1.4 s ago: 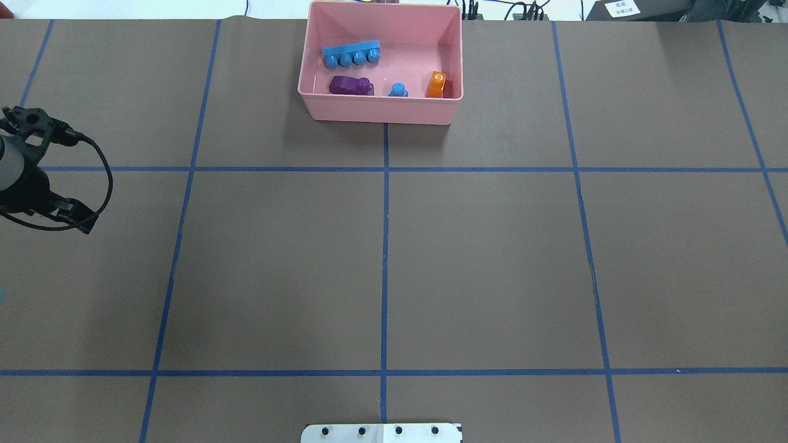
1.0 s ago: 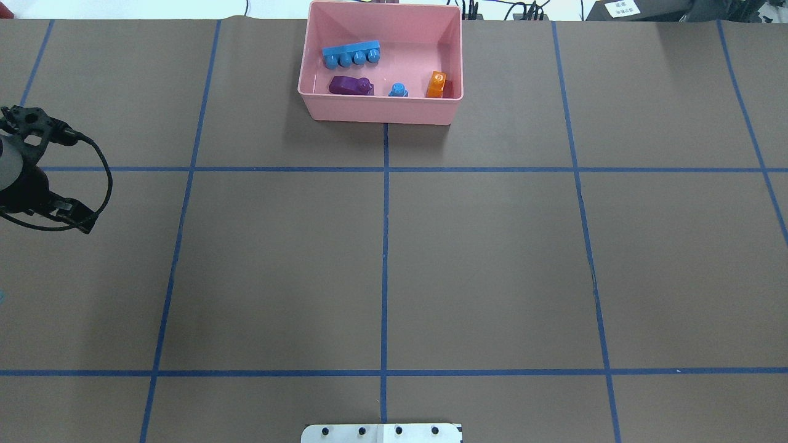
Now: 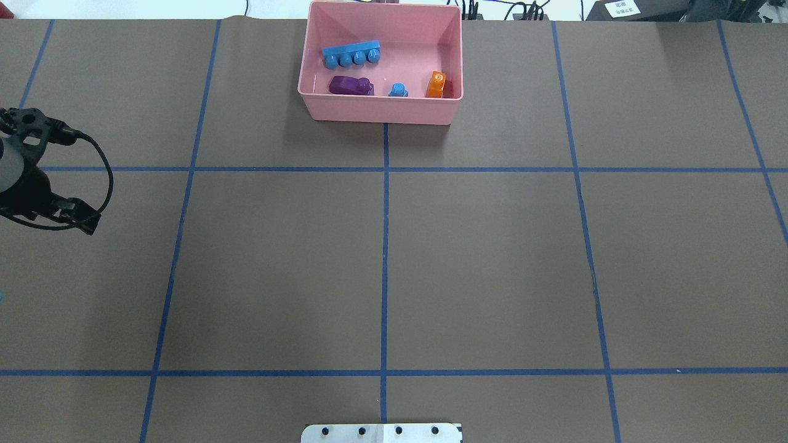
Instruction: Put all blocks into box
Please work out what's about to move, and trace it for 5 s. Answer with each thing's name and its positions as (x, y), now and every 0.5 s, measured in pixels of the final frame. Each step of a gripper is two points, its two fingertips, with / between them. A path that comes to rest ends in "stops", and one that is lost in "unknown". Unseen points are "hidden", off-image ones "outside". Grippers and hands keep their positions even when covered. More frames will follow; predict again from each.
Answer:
green block: hidden hidden (746, 207) (666, 121) (568, 54) hidden hidden (403, 32) (393, 65) hidden (392, 69)
robot's left gripper: (37, 215)/(91, 228) (37, 217)/(90, 230) (5, 204)/(61, 215) outside outside outside outside outside outside outside outside
robot's right gripper: outside outside (744, 213)/(760, 212) (657, 115)/(674, 114) (553, 45)/(572, 45) (471, 25)/(490, 22) (421, 29)/(437, 24) (398, 42)/(414, 35) (381, 46)/(416, 33) (372, 39)/(416, 25) (421, 53)/(471, 41)

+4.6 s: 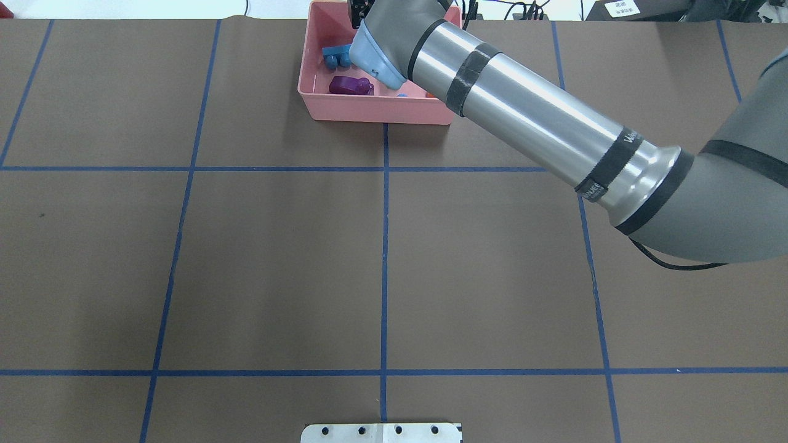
robot's right gripper: (375, 37)/(422, 23) (448, 64)/(497, 53) (559, 112)/(610, 102) (677, 148)/(730, 134) outside outside outside outside outside outside outside

